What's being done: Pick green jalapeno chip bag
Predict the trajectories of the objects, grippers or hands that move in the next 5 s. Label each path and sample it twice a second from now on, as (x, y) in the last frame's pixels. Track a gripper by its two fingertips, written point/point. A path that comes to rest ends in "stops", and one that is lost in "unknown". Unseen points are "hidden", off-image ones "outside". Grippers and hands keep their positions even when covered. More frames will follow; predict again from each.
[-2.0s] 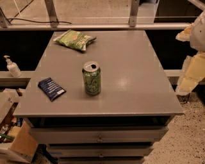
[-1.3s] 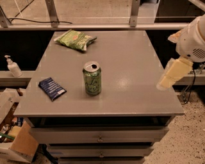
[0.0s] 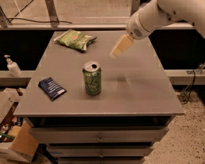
green jalapeno chip bag: (75, 40) (75, 40) (75, 40) (75, 40) (74, 40) (73, 40) (72, 39) stops
robot gripper with yellow fingers: (112, 56)/(127, 29) (101, 52)/(115, 27) (90, 53)/(103, 30) (81, 56)/(93, 34) (77, 57)/(88, 35) (75, 56)/(85, 36) (76, 51)/(82, 39) (78, 47)/(80, 42) (80, 46)/(81, 42) (82, 44)/(83, 41) (83, 42)/(85, 38)

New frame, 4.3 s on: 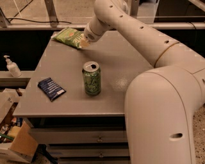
green jalapeno chip bag: (71, 38) (71, 38) (71, 38) (71, 38) (71, 38) (71, 38) (71, 38) (71, 37) (70, 35) (71, 33) (72, 33)
robot gripper with yellow fingers: (81, 45)/(82, 41) (83, 42)/(84, 39) (82, 45)/(86, 36) (79, 51)/(87, 34) (77, 50)/(86, 32) (76, 47)/(86, 30) (74, 45)/(83, 29) (73, 44)/(81, 32) (75, 42)/(78, 36) (78, 39)/(79, 35) (80, 38)/(81, 35)

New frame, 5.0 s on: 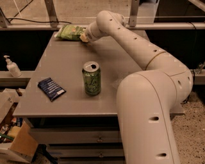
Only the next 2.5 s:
green jalapeno chip bag: (72, 33) (74, 34) (77, 37) (81, 35) (85, 30) (86, 26)
robot gripper with yellow fingers: (80, 38)/(81, 35) (82, 35)/(83, 32) (85, 30)/(86, 27) (88, 26)/(89, 23) (91, 20)/(92, 17) (92, 16)/(94, 13)

